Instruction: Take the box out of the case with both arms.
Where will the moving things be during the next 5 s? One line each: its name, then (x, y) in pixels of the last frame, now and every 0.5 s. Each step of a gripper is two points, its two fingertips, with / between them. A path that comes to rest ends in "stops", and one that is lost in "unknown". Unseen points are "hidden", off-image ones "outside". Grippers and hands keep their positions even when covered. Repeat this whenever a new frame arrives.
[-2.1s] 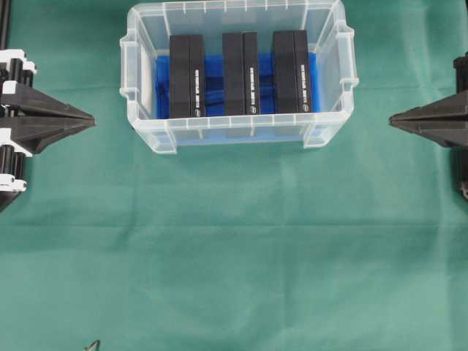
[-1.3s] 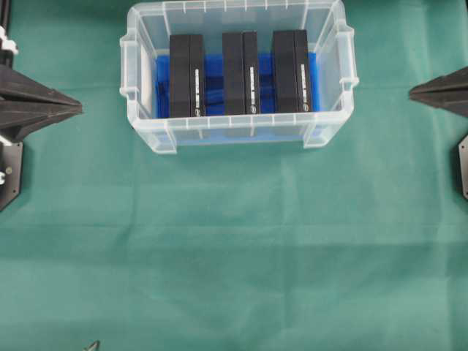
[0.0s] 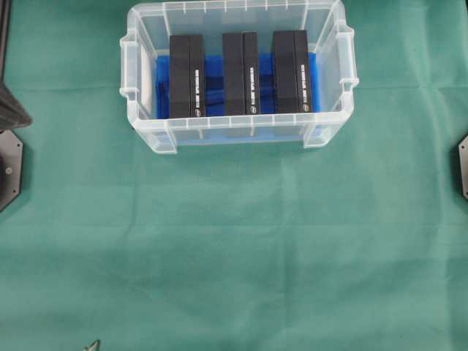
robot's left gripper: (23, 120)/(23, 125) (15, 123)/(16, 128) (14, 125)/(18, 126) (15, 105)/(20, 105) (17, 49)/(21, 49) (19, 54)/(25, 55) outside/(55, 63) outside/(49, 56) (4, 57)/(65, 56) (64, 44)/(126, 46) (121, 31)/(184, 36)
robot's right gripper: outside outside outside outside (465, 24)/(467, 24) (456, 24)/(458, 24) (426, 14)/outside (434, 17)/outside (427, 21)/outside (357, 23)/(419, 19) (299, 27)/(359, 20)

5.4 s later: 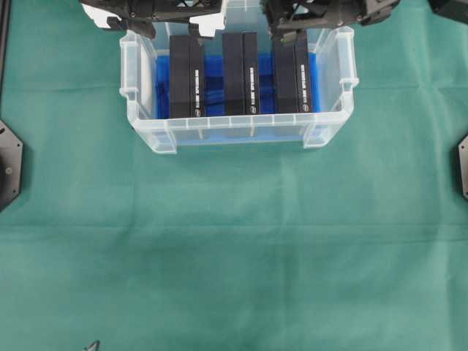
robot's left gripper: (146, 30)/(208, 36) (146, 29)/(208, 36) (146, 28)/(208, 35) (146, 28)/(208, 34) (146, 29)/(208, 35) (145, 30)/(206, 37) (149, 42)/(207, 47) (153, 60)/(207, 64) (156, 71)/(207, 76) (157, 76)/(207, 81) (158, 79)/(208, 83)
robot's right gripper: (275, 34)/(334, 26) (271, 36)/(330, 28) (270, 36)/(329, 28) (268, 35)/(327, 28) (268, 36)/(327, 28) (268, 36)/(326, 28) (263, 52)/(319, 44) (266, 72)/(317, 66) (263, 77)/(313, 71) (263, 80)/(312, 74) (263, 81)/(312, 74)

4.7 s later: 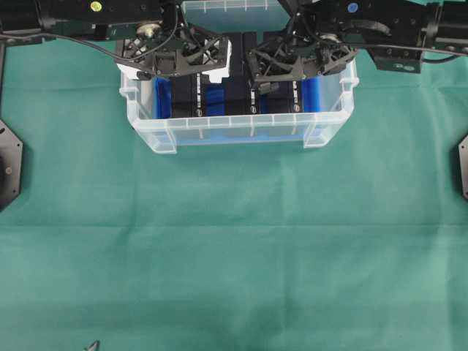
black rectangular box: (189, 86) (189, 86) (186, 86) (183, 85) (177, 78) (178, 60) (171, 44) (163, 28) (163, 31) stops
black rectangular box: (284, 82) (286, 82) (290, 82) (290, 80) (293, 65) (298, 40) (303, 22) (308, 5) (307, 7) stops
robot's left gripper: (157, 77)/(208, 81) (156, 84)/(201, 90) (158, 86)/(195, 90) (156, 86)/(194, 90) (156, 70)/(195, 74) (149, 35)/(195, 39) outside/(181, 1) outside outside stops
robot's right gripper: (263, 81)/(312, 74) (272, 82)/(312, 76) (273, 81)/(308, 77) (272, 80)/(307, 76) (272, 55)/(310, 53) (277, 5)/(322, 4) outside outside outside stops

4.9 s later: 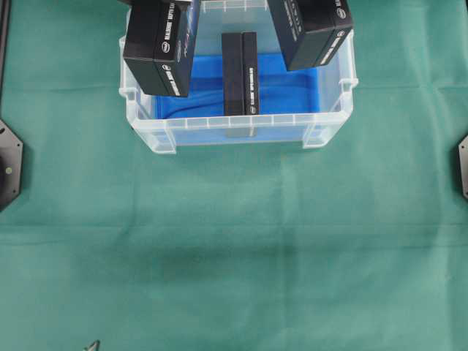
black rectangular box: (162, 33) (162, 33) (167, 58) (156, 143) (145, 186) (135, 229) (132, 239) (132, 239) (133, 238) (132, 236) (135, 228)
black rectangular box: (306, 10) (307, 12) (315, 39) (325, 116) (334, 159) (343, 202) (345, 212) (345, 212) (345, 212) (345, 211) (340, 206)
robot's left gripper: outside outside (135, 18)/(189, 26) (124, 127)/(179, 139) (93, 234)/(149, 246) (93, 232)/(149, 244) (94, 231)/(150, 242) (94, 231)/(150, 242) (94, 229)/(151, 240) (94, 228)/(150, 239) (98, 222)/(153, 233)
robot's right gripper: outside outside (288, 3)/outside (302, 110)/(356, 104) (329, 210)/(384, 203) (329, 211)/(384, 204) (330, 210)/(385, 203) (330, 209)/(385, 203) (329, 209)/(385, 203) (330, 209)/(385, 202) (326, 204)/(380, 198)

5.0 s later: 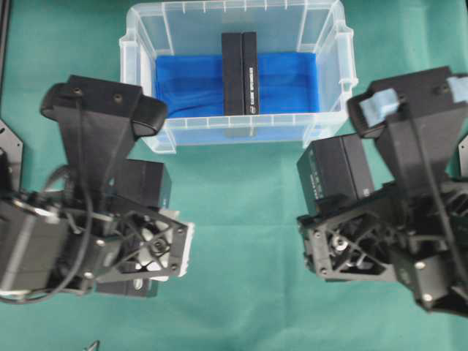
black rectangular box: (135, 228) (165, 225) (182, 228) (189, 230) (195, 233) stops
black rectangular box: (340, 205) (305, 221) (299, 220) (299, 218) (300, 219) (304, 224) (306, 227) stops
robot's left gripper: (99, 222)/(154, 232) (137, 227)/(182, 231) (154, 234)/(194, 237) (162, 227)/(200, 230) (167, 230)/(204, 236) (164, 231)/(215, 238) (167, 232)/(217, 239) (162, 228)/(214, 235) (159, 213)/(216, 221) (144, 178)/(209, 191) (144, 174)/(209, 188)
robot's right gripper: (325, 204)/(380, 198) (290, 217)/(334, 214) (287, 217)/(326, 217) (288, 215)/(326, 215) (287, 217)/(324, 217) (295, 221)/(332, 220) (291, 221)/(342, 221) (290, 219)/(342, 219) (285, 195)/(342, 196) (288, 172)/(352, 169) (289, 171)/(354, 167)

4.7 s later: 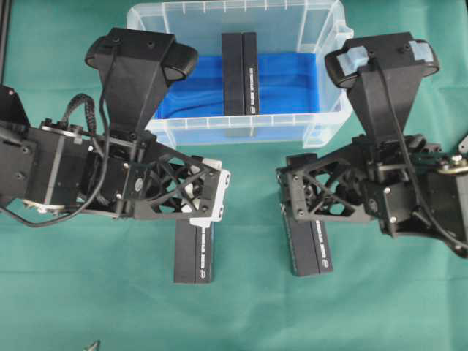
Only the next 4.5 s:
robot's left gripper: (144, 174)/(209, 188) (144, 174)/(209, 188) (92, 166)/(157, 177) (18, 163)/(78, 170) (18, 163)/(78, 171) (17, 162)/(78, 169) (13, 99)/(74, 106) (5, 63)/(68, 68) stops
robot's right gripper: (289, 171)/(354, 167) (291, 172)/(355, 167) (350, 159)/(414, 156) (416, 141)/outside (413, 142)/outside (414, 142)/outside (417, 75)/outside (417, 27)/outside (408, 39)/(465, 38) (407, 39)/(465, 39)

